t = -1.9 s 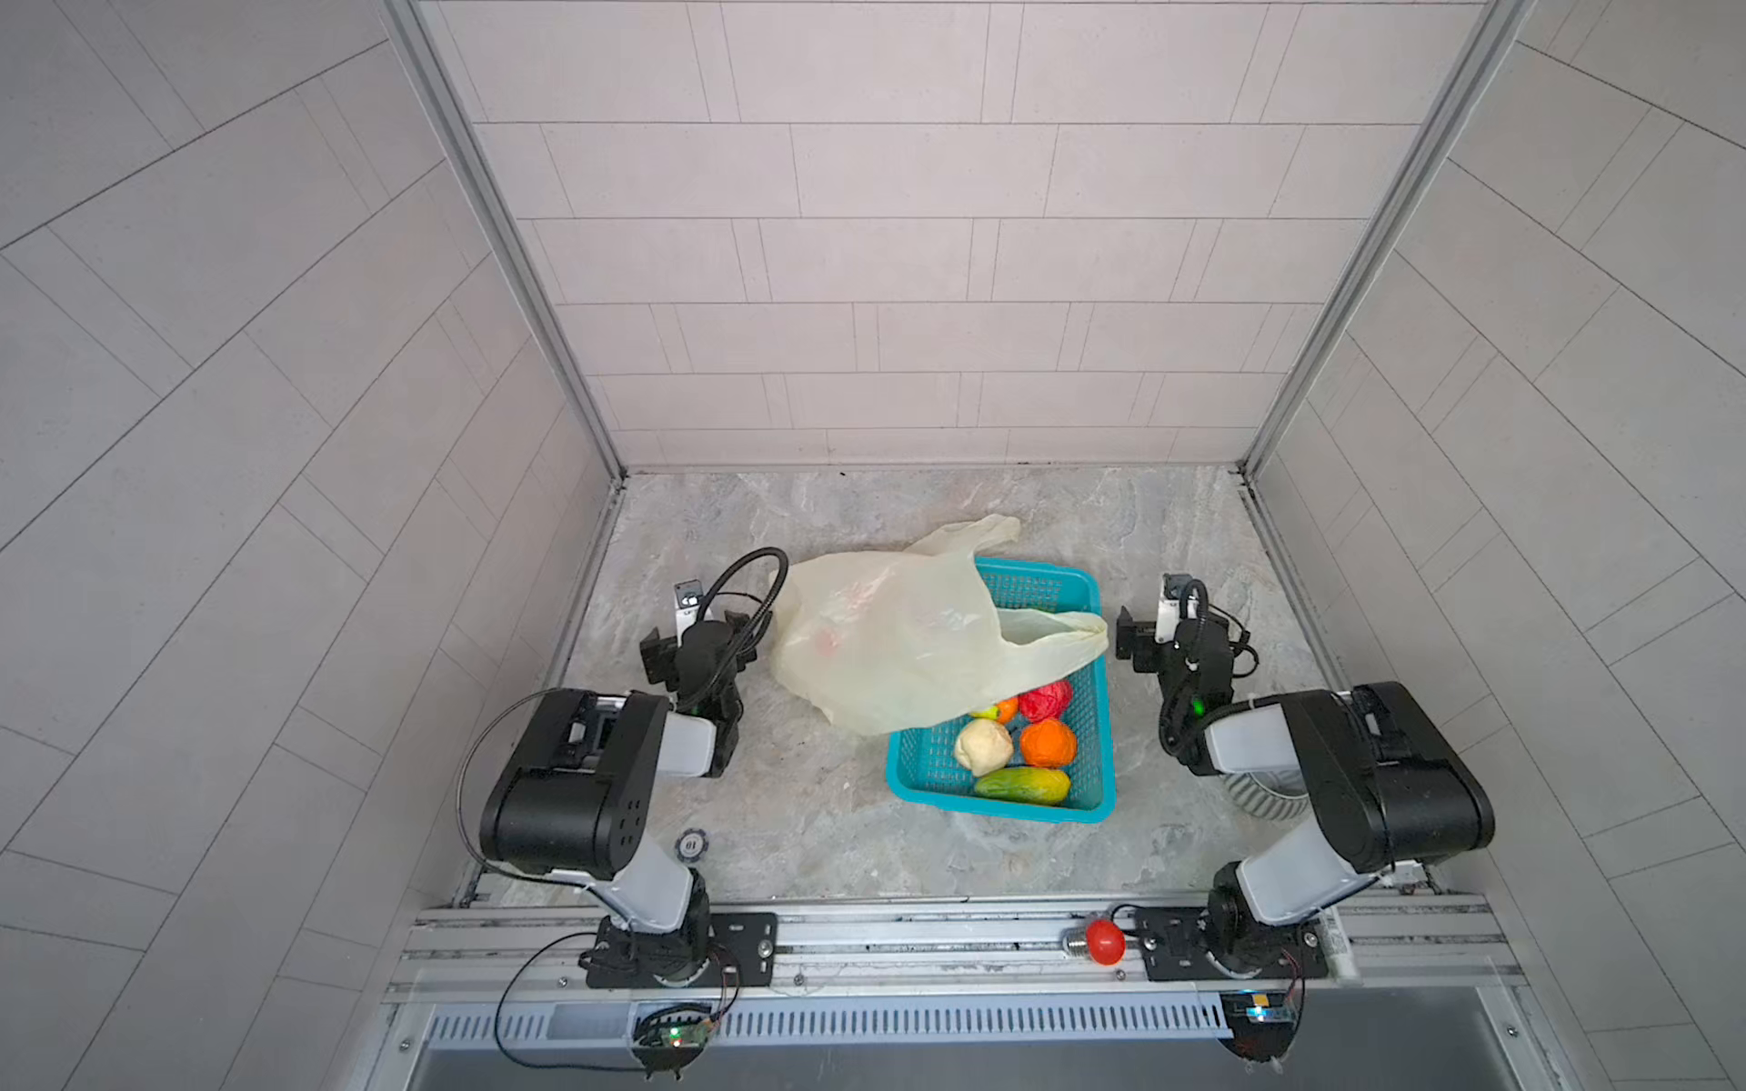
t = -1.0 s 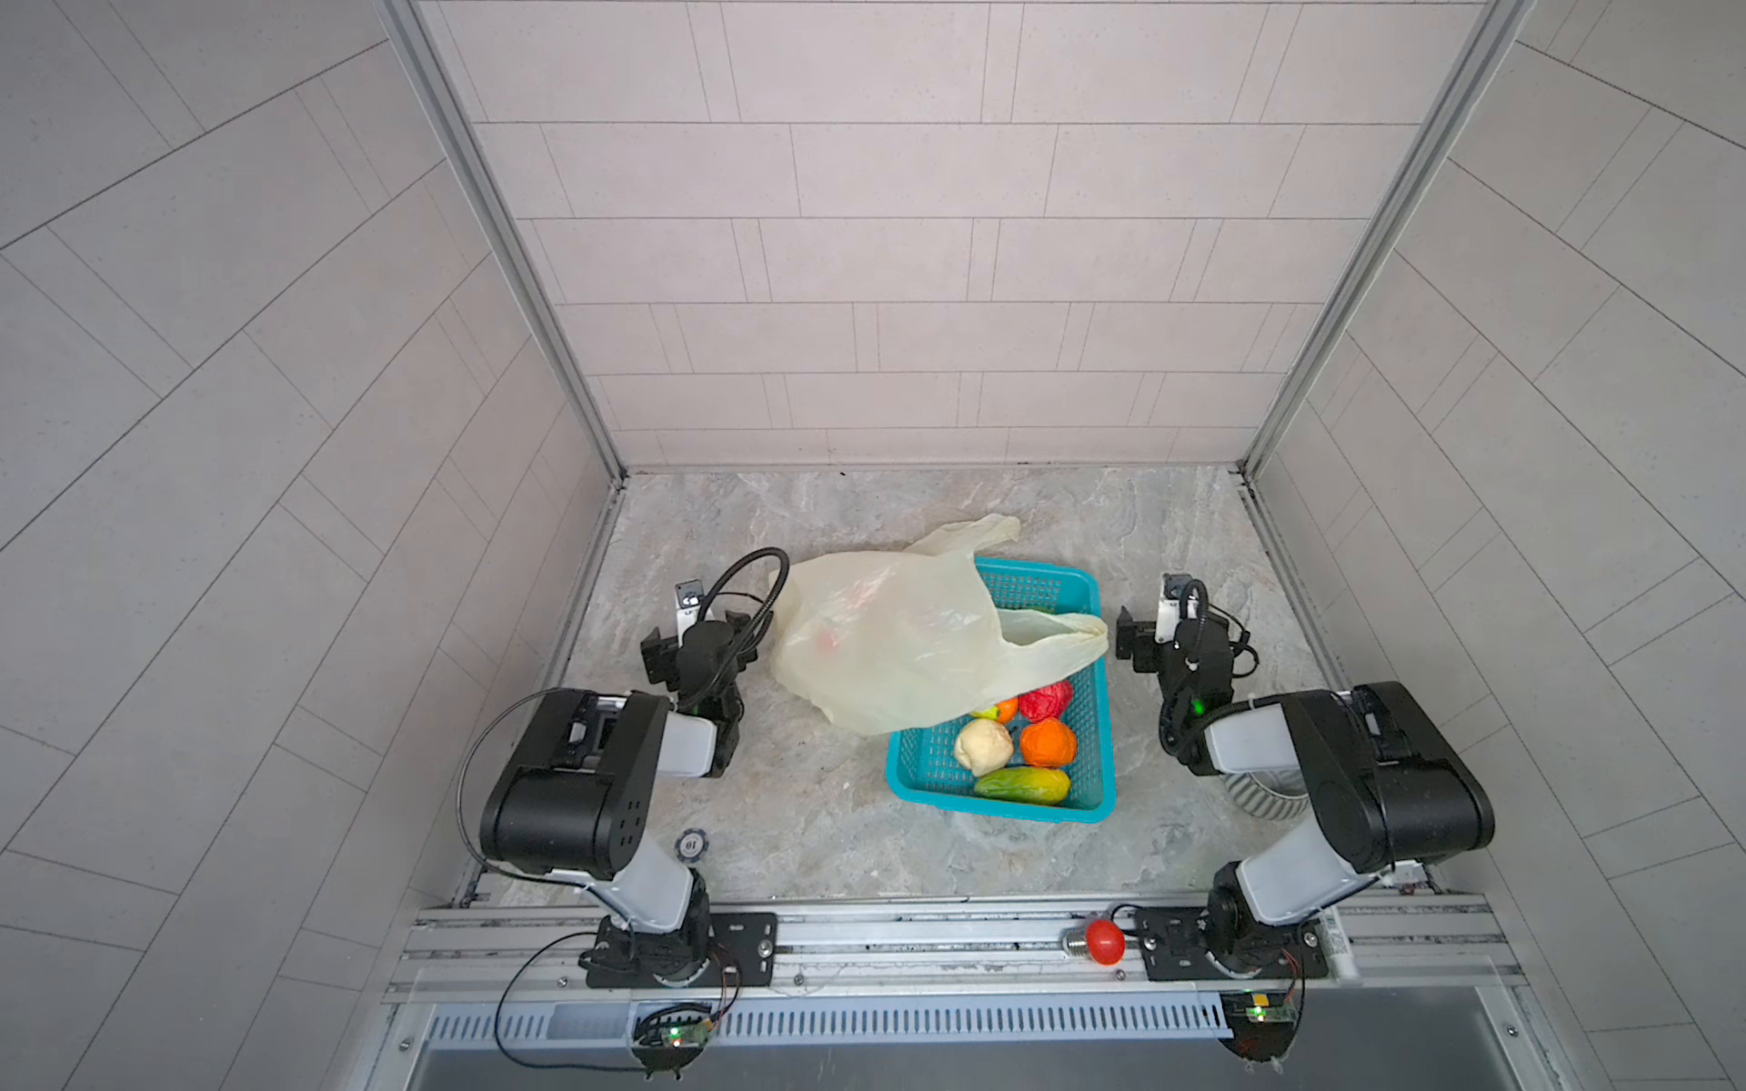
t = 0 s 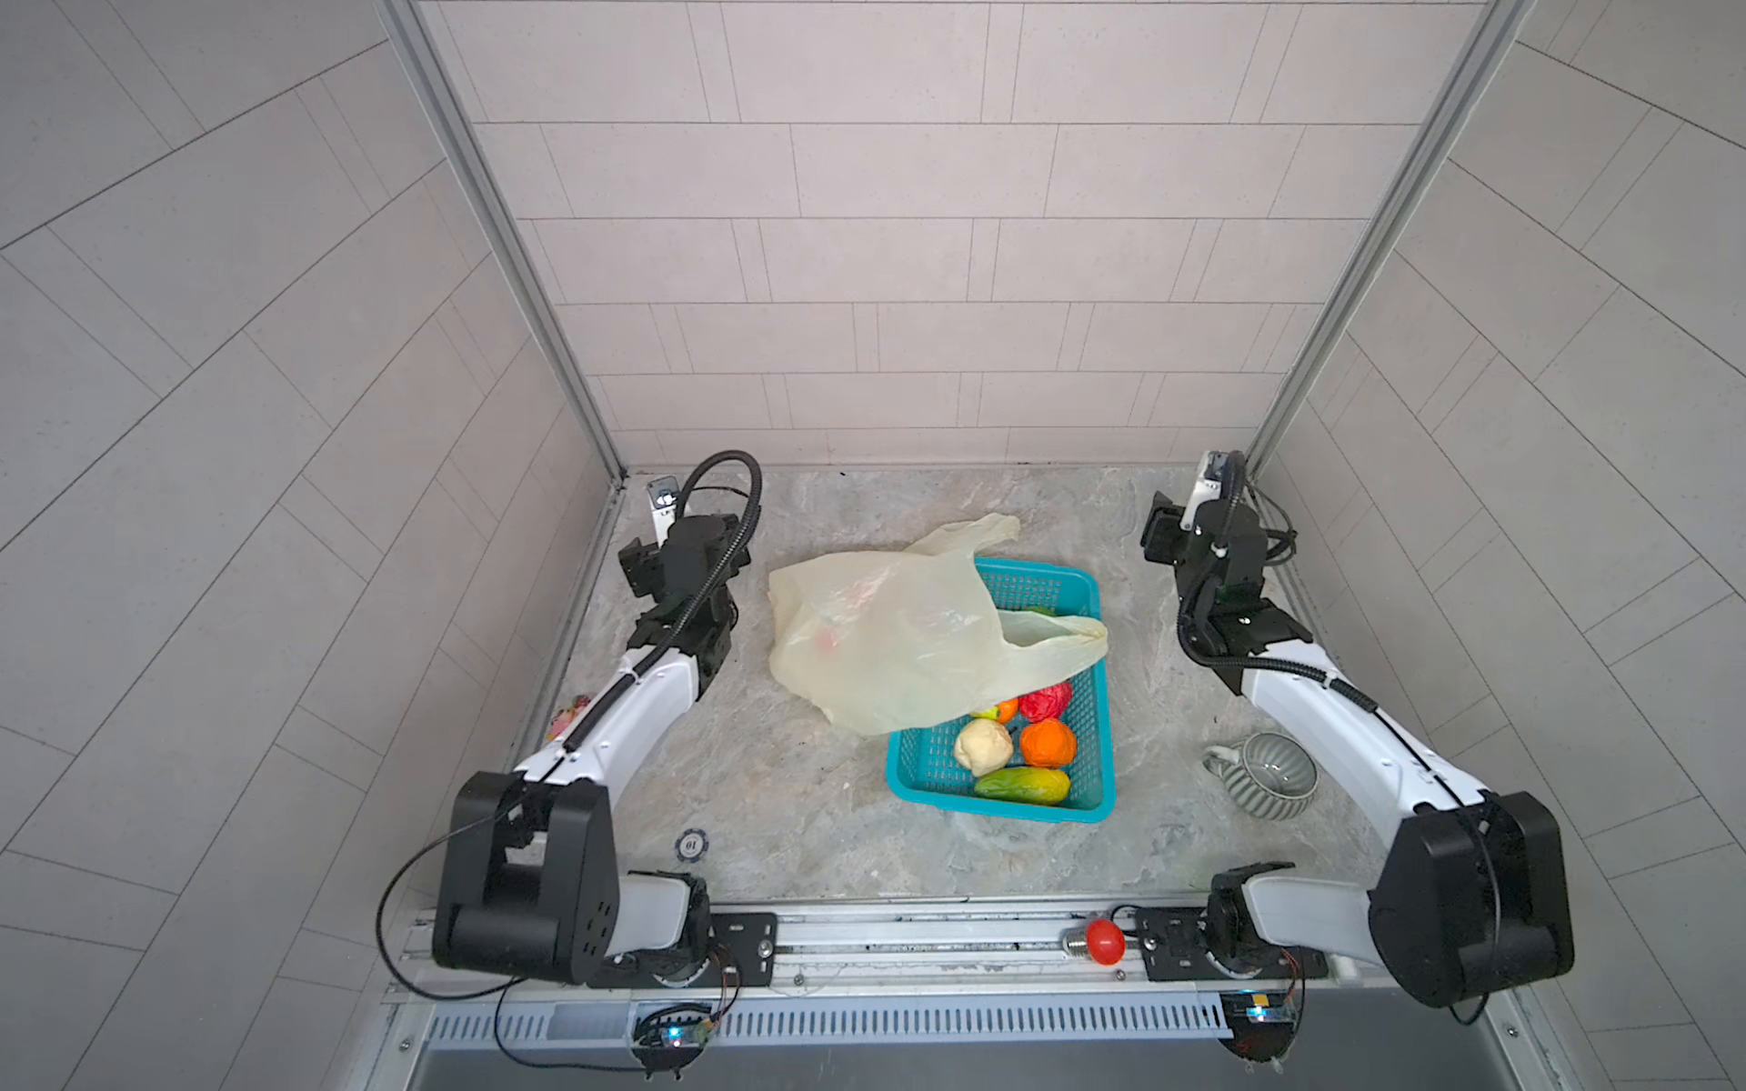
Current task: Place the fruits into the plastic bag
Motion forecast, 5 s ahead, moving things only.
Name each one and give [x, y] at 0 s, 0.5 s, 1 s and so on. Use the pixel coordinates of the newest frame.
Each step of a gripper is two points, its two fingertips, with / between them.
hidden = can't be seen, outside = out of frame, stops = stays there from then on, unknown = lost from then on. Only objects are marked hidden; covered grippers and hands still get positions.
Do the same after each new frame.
left gripper: [685, 567]/[720, 567] [831, 596]/[866, 596] [920, 612]/[951, 612] [938, 628]/[957, 628] [935, 651]/[946, 650] [923, 660]/[932, 658] [909, 669]/[917, 667] [884, 652]/[892, 649] [842, 638]/[849, 635] [824, 641]/[829, 638] [824, 641]/[829, 638]
right gripper: [1157, 554]/[1190, 554] [1041, 612]/[1056, 607] [966, 664]/[972, 656] [952, 692]/[957, 683] [971, 684]/[975, 671] [1005, 661]/[1007, 643] [1034, 638]/[1034, 616] [992, 648]/[990, 628] [980, 698]/[993, 677] [963, 763]/[991, 735] [964, 770]/[998, 740]

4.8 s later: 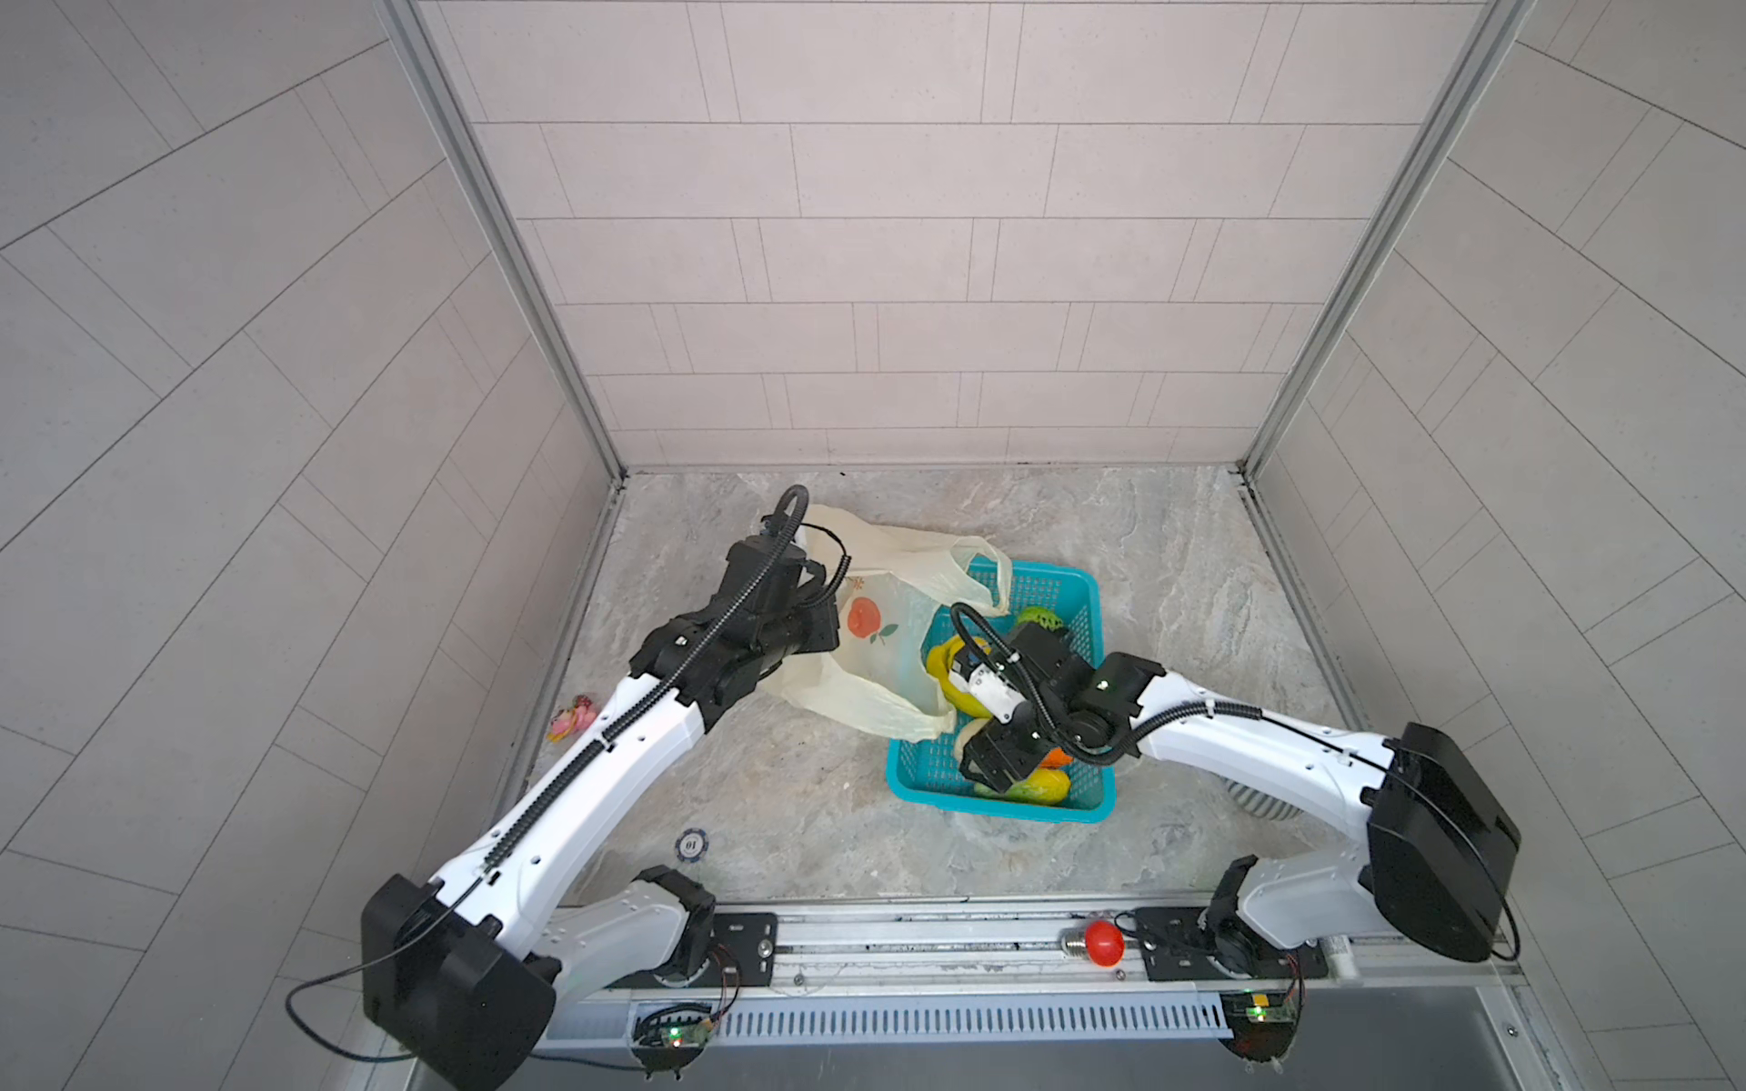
cream round fruit: [982, 745] [980, 745] [962, 698] [946, 633] [943, 619] hidden hidden hidden hidden hidden hidden
left gripper: [824, 641]/[829, 638] [824, 641]/[829, 638] [827, 644]/[832, 641] [829, 648]/[835, 646] [833, 655]/[838, 652] [864, 649]/[868, 645] [877, 646]/[880, 641] [860, 650]/[863, 645] [845, 644]/[848, 638] stops
right gripper: [963, 772]/[999, 742] [965, 765]/[996, 735] [951, 718]/[979, 687] [938, 656]/[961, 623] [936, 643]/[958, 609] [900, 658]/[912, 623] [885, 667]/[888, 636] [938, 657]/[937, 633] [1009, 710]/[1031, 687] [1025, 762]/[1066, 737] [1031, 765]/[1074, 738]

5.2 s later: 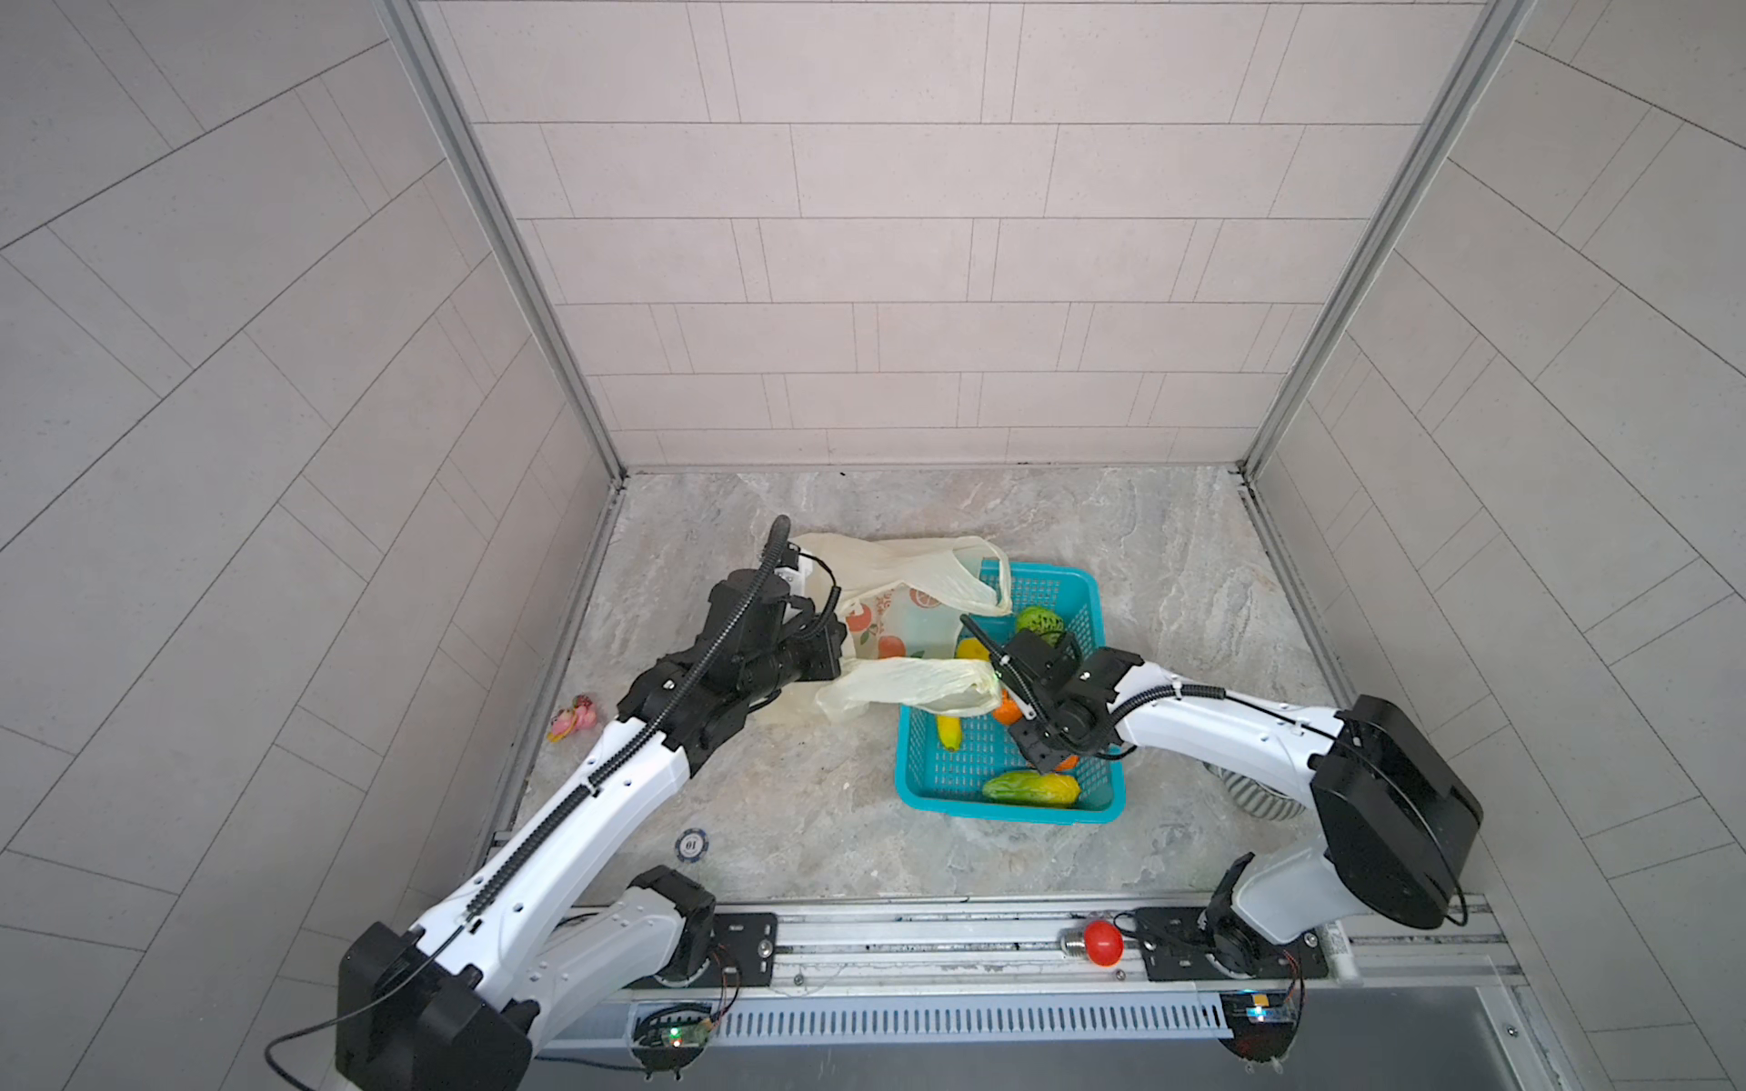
large orange: [1056, 747] [1048, 666] [917, 651] [863, 645] stops
small orange: [1012, 704] [1009, 704] [1009, 704] [1009, 704] [1009, 704] [1009, 704] [1009, 704] hidden hidden hidden [1042, 622]
right gripper: [1034, 764]/[1075, 736] [1031, 682]/[1064, 657] [900, 661]/[921, 635] [850, 655]/[863, 627] [872, 651]/[878, 624] [915, 644]/[915, 618] [955, 650]/[954, 625] [986, 707]/[1006, 682] [996, 725]/[1023, 698] [998, 721]/[1023, 696] [1023, 655]/[1051, 634]

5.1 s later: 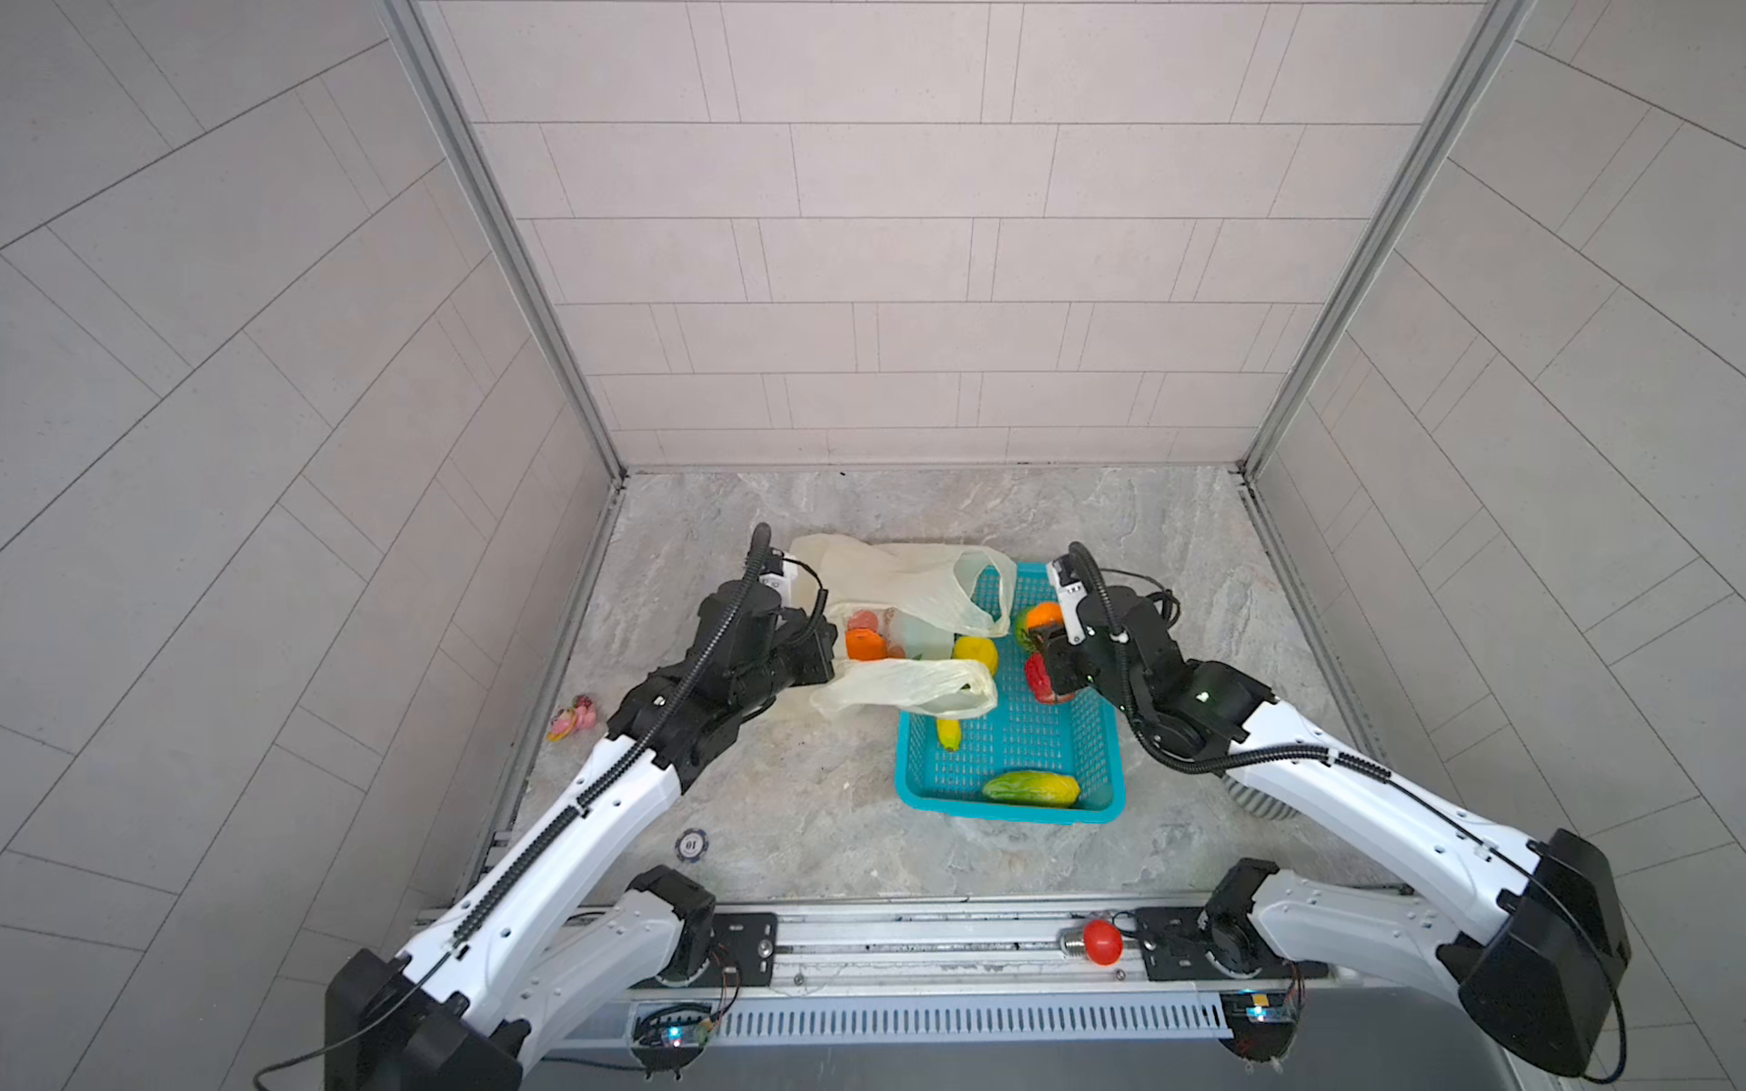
small orange: [1042, 622] [898, 644] [866, 668] stops
red fruit: [1050, 679] hidden hidden hidden [1050, 679] [1050, 679] [1050, 679] [1050, 679] [1048, 679] hidden [908, 633]
right gripper: [1029, 638]/[1058, 619] [889, 660]/[911, 636] [856, 677]/[873, 652] [874, 666]/[868, 642] [935, 636]/[925, 614] [1036, 643]/[1039, 617] [1026, 679]/[1067, 663] [1026, 693]/[1069, 674] [1028, 679]/[1066, 663] [984, 658]/[1013, 638] [897, 645]/[916, 618]

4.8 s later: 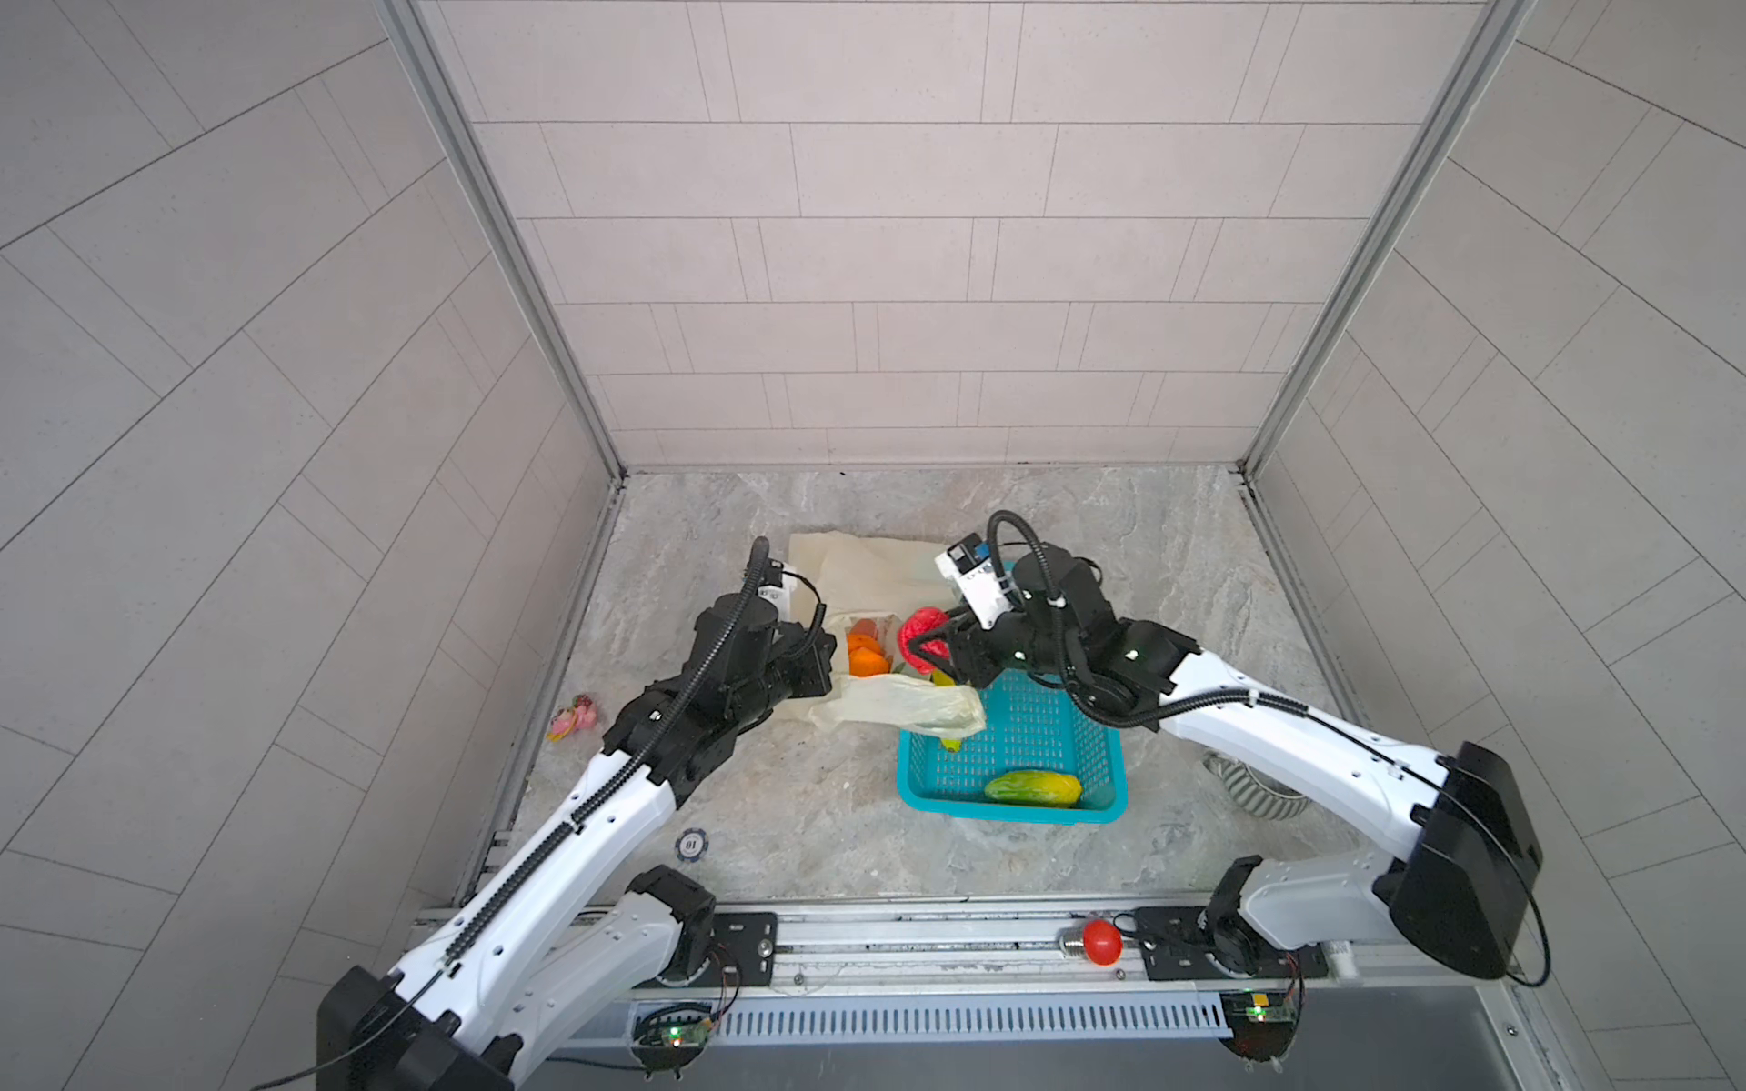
red fruit: [925, 641] [882, 622] [873, 616] stops
yellow lemon: hidden [974, 663] [974, 660] [974, 660] [974, 660] [974, 660] [976, 658] [979, 657] [1000, 629] [978, 614] [873, 655]
right gripper: [914, 652]/[936, 625] [871, 635]/[888, 608] [884, 625]/[878, 595] [924, 632]/[919, 610] [976, 657]/[983, 633] [966, 660]/[988, 639] [956, 661]/[988, 644] [963, 663]/[996, 646] [985, 638]/[1016, 620] [967, 625]/[991, 603] [862, 666]/[884, 641]

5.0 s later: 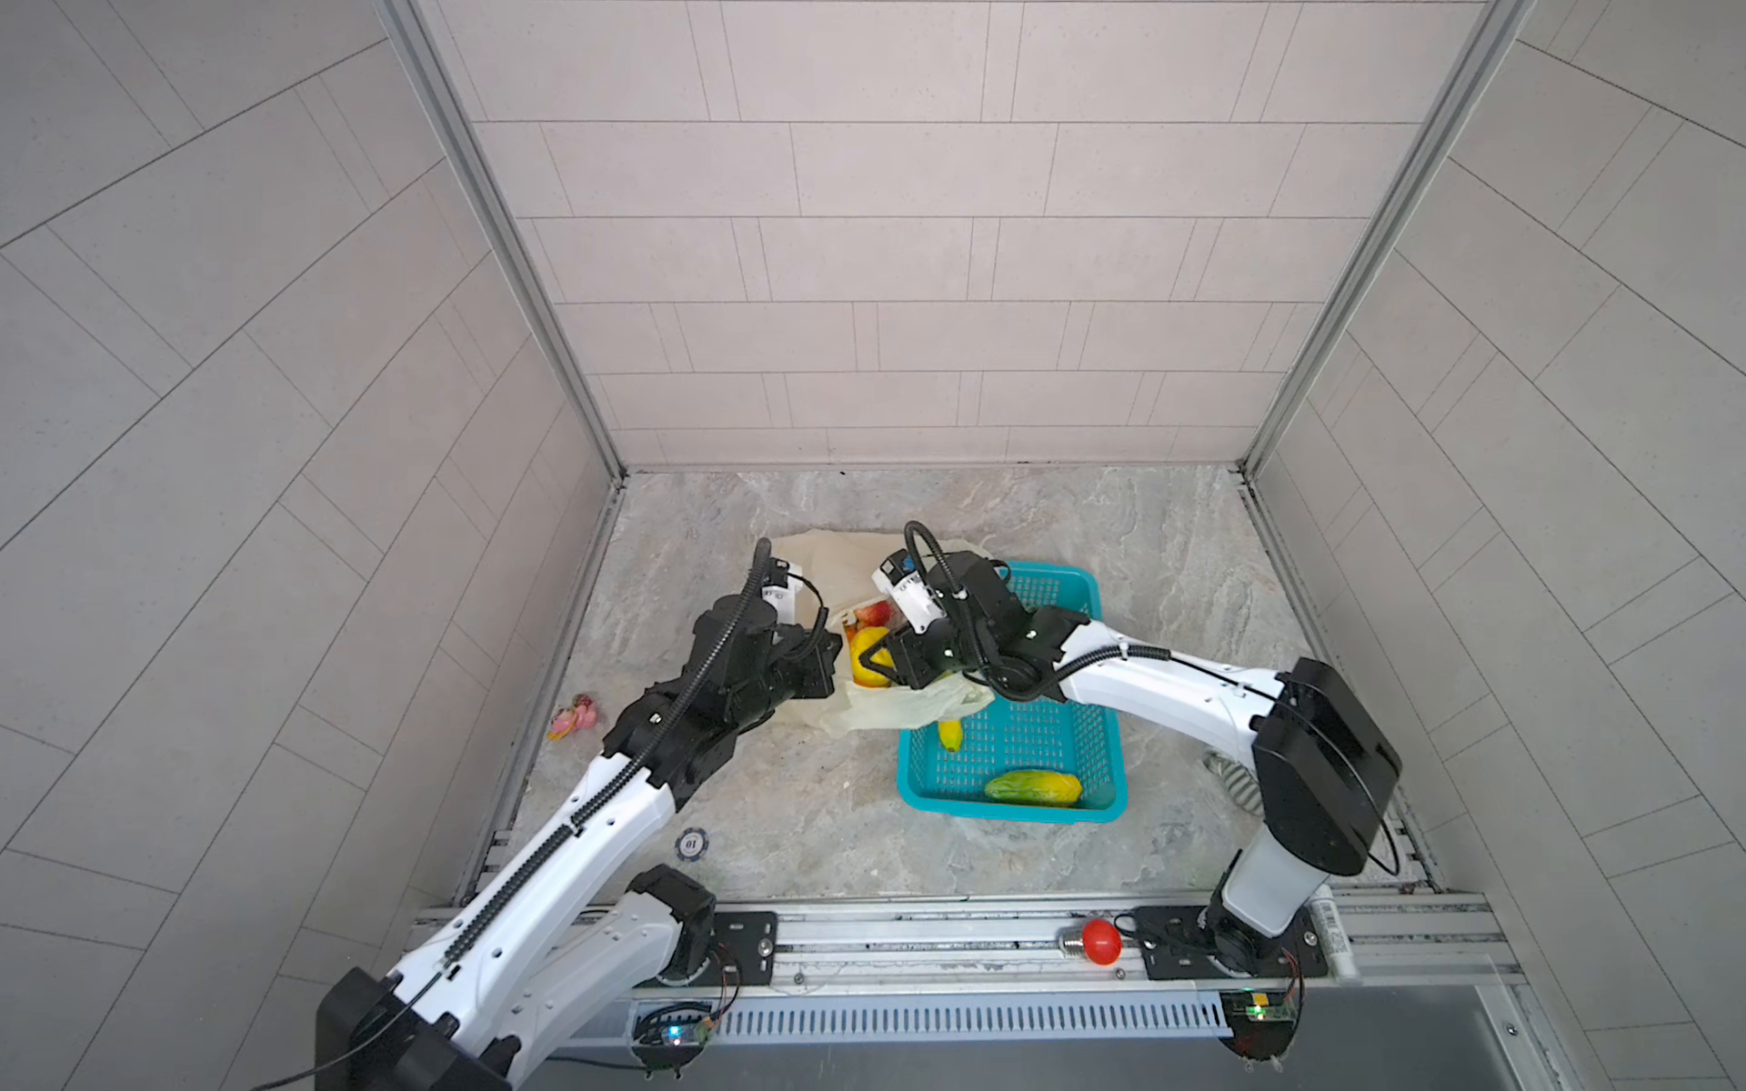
bumpy green fruit: hidden [1039, 630] hidden [1039, 630] [1039, 630] [1039, 630] [1039, 630] [1033, 607] [907, 646] [858, 631] hidden
right gripper: [862, 666]/[884, 641] [838, 704]/[854, 676] [891, 663]/[889, 642] [1008, 626]/[1012, 598] [1019, 634]/[1050, 618] [1015, 643]/[1058, 629] [1017, 646]/[1058, 630] [1013, 621]/[1050, 605] [892, 660]/[921, 637] [845, 645]/[863, 618] [845, 650]/[854, 620]

